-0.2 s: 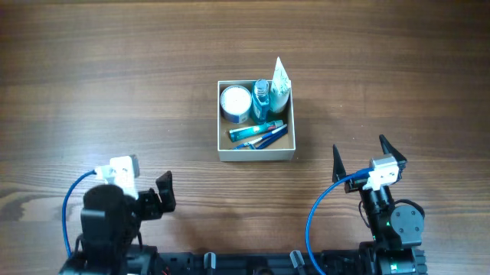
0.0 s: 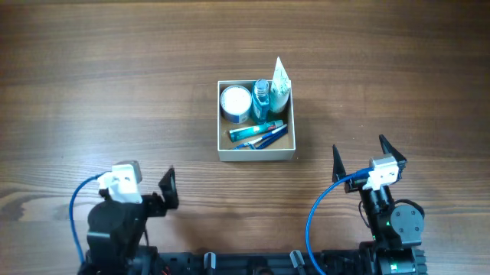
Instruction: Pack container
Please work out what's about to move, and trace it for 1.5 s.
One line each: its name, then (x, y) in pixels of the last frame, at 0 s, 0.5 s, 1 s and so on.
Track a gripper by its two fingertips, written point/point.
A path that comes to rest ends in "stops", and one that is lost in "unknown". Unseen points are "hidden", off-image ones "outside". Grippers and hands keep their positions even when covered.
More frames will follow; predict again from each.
robot's left gripper: (131, 169)/(172, 167) (136, 145)/(177, 149) stops

